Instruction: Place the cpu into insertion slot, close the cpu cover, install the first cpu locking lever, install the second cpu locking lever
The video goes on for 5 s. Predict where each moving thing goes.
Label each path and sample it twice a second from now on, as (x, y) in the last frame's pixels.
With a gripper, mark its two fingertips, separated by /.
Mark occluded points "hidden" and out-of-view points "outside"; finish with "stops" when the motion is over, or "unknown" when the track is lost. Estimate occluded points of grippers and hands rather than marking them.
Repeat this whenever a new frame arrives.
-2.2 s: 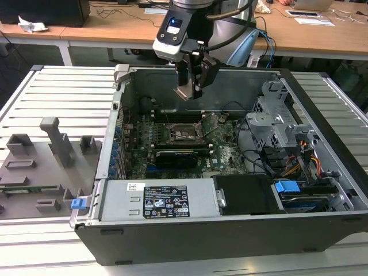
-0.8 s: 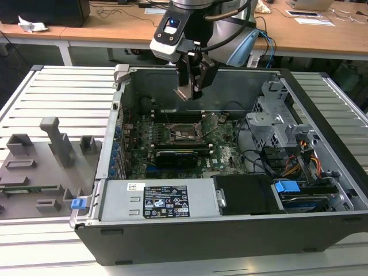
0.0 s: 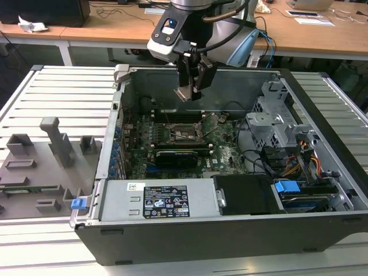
silver square CPU: (188, 92) (188, 92) (188, 92) (188, 93) (187, 94) (187, 95) (187, 96) (187, 97) stops
gripper: (194, 100)/(184, 89) (194, 101)/(185, 89) (194, 101)/(185, 89) (193, 102)/(185, 90) (193, 102)/(185, 90) (193, 103)/(185, 91) (193, 104)/(185, 92) (193, 105)/(185, 93) (192, 106)/(185, 94) stops

